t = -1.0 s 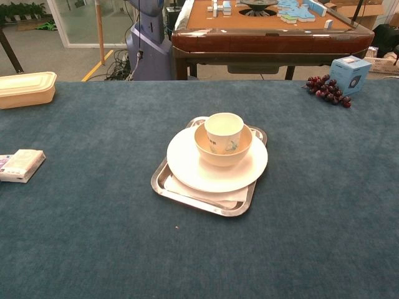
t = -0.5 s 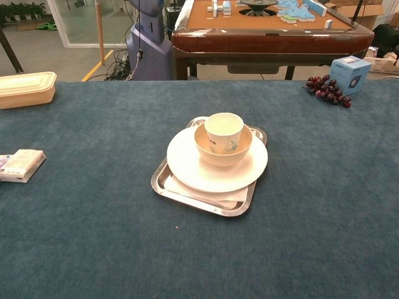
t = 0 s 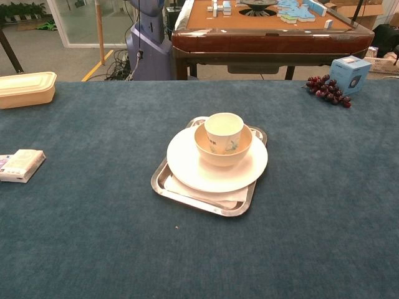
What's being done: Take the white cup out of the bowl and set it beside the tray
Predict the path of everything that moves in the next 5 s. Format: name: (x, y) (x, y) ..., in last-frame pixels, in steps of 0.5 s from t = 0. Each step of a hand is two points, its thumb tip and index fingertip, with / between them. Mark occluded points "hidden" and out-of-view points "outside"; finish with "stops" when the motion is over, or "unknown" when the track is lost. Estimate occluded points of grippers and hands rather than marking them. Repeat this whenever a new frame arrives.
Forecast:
white paper cup: (224, 136) (224, 136) (224, 136) (224, 136) (224, 136) (224, 134) (225, 130) (233, 103) (265, 97) (318, 112) (332, 138)
five-fingered robot hand: outside (356, 99)/(320, 49) (298, 116)/(262, 72) (265, 129)/(231, 88) (239, 141)/(207, 100) (233, 143)/(208, 110) (234, 137)/(215, 108) (240, 110)/(225, 79) (274, 105)/(256, 71) (328, 121)/(307, 85) (342, 148)/(322, 114)

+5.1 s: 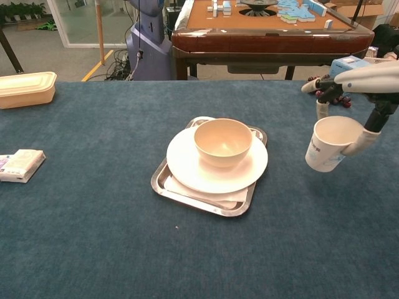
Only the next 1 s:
white paper cup: (333, 143) (321, 155) (317, 156)
five-fingered robot hand: (342, 153)/(322, 120) (332, 162)/(301, 124) (340, 144)/(297, 99)

